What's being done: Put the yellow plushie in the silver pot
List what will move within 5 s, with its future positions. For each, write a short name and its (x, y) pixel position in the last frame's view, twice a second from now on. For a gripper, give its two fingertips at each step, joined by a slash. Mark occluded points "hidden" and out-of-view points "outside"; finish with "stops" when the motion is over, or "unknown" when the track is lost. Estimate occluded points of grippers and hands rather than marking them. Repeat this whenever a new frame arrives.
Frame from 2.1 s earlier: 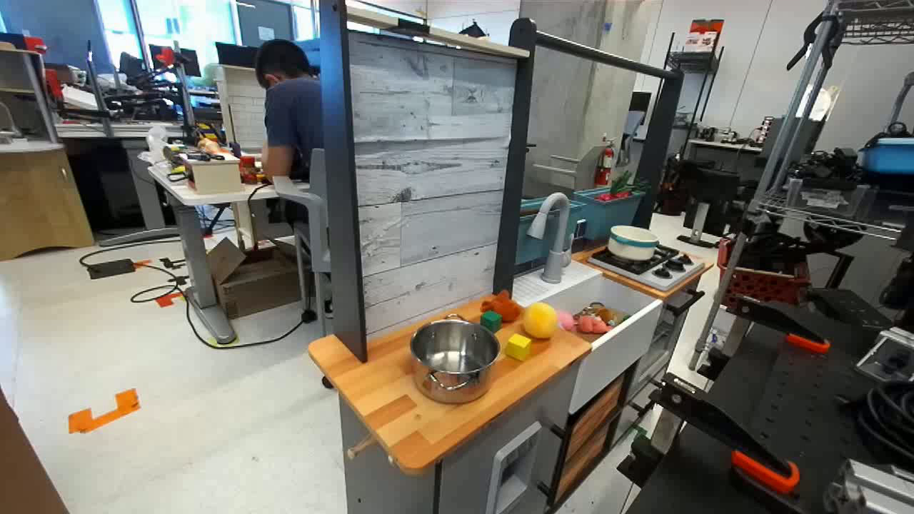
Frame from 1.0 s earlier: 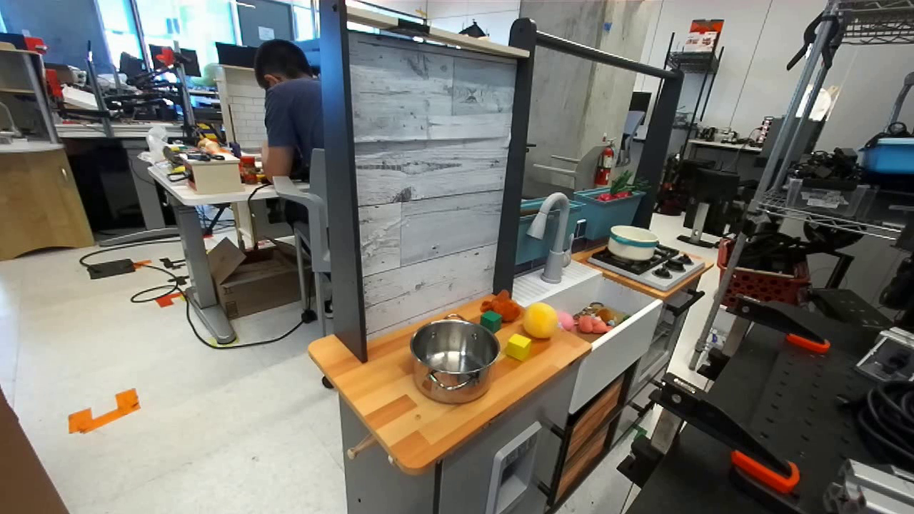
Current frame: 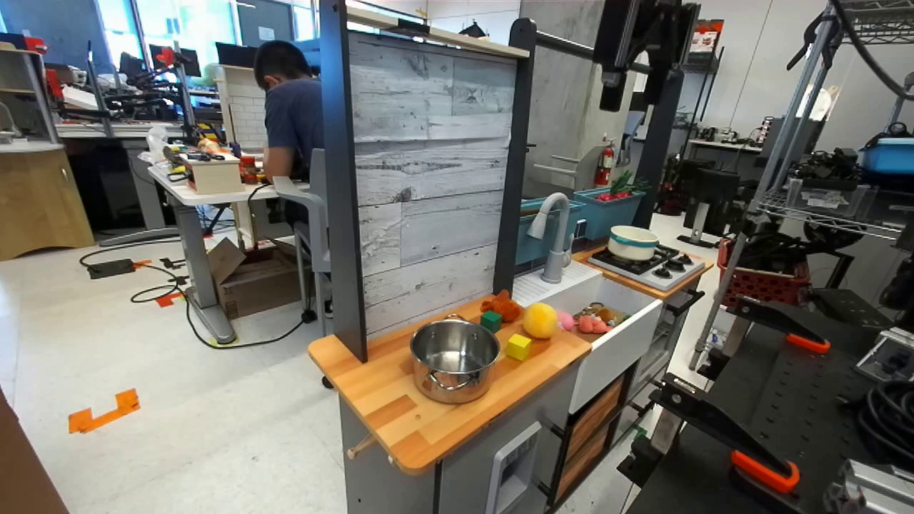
gripper: (649, 103)/(611, 110) (645, 159)/(617, 163) (639, 180)/(609, 190) (621, 180)/(584, 195) (605, 174)/(567, 186) (590, 205)/(554, 218) (576, 229)/(541, 245) (562, 250)/(530, 271) (602, 268)/(571, 290) (626, 280)/(599, 298) (602, 270)/(568, 286)

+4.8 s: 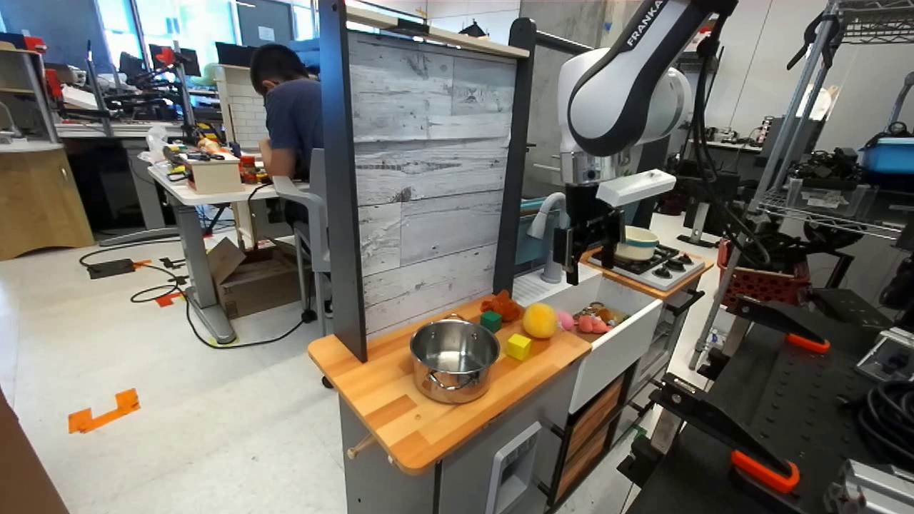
yellow plushie: (540, 321) (539, 321) (534, 323) (536, 324) (537, 326) (538, 327) (535, 325) (538, 324) (548, 322) (553, 321) (544, 301)
gripper: (607, 267)/(575, 283) (591, 282)/(555, 301) (575, 289)/(538, 311) (550, 289)/(510, 305) (570, 302)/(531, 320) (592, 316)/(553, 336) (575, 301)/(537, 319) (569, 301)/(531, 320) (574, 300)/(539, 318) (562, 309)/(548, 316) (551, 303)/(546, 305)

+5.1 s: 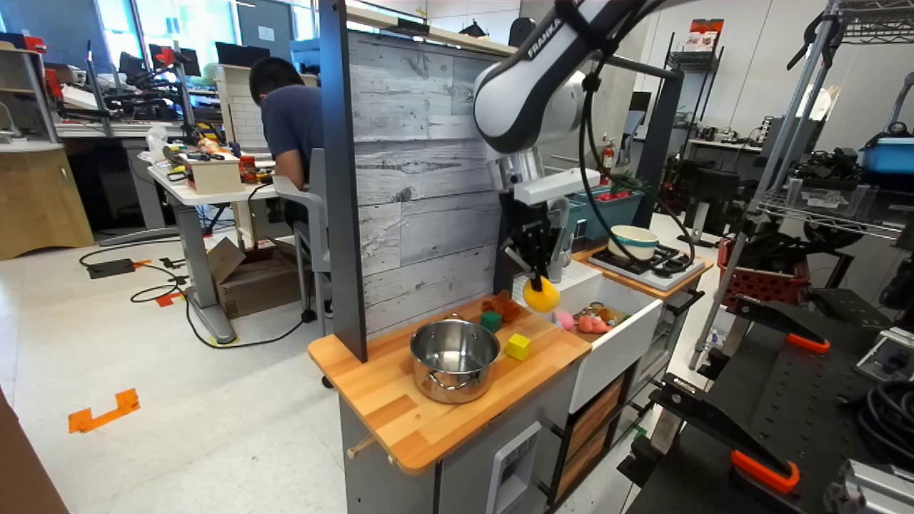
yellow plushie: (541, 294) (541, 234) (553, 217) (529, 217) (513, 192) (502, 186) (491, 208) (487, 227) (440, 353) (461, 358) (468, 360)
gripper: (545, 285)/(540, 288) (547, 224)/(543, 225) (560, 208)/(557, 209) (536, 216)/(533, 217) (520, 181)/(516, 183) (510, 180)/(505, 181) (498, 200)/(493, 202) (496, 210)/(491, 212) (505, 208)/(488, 214) stops

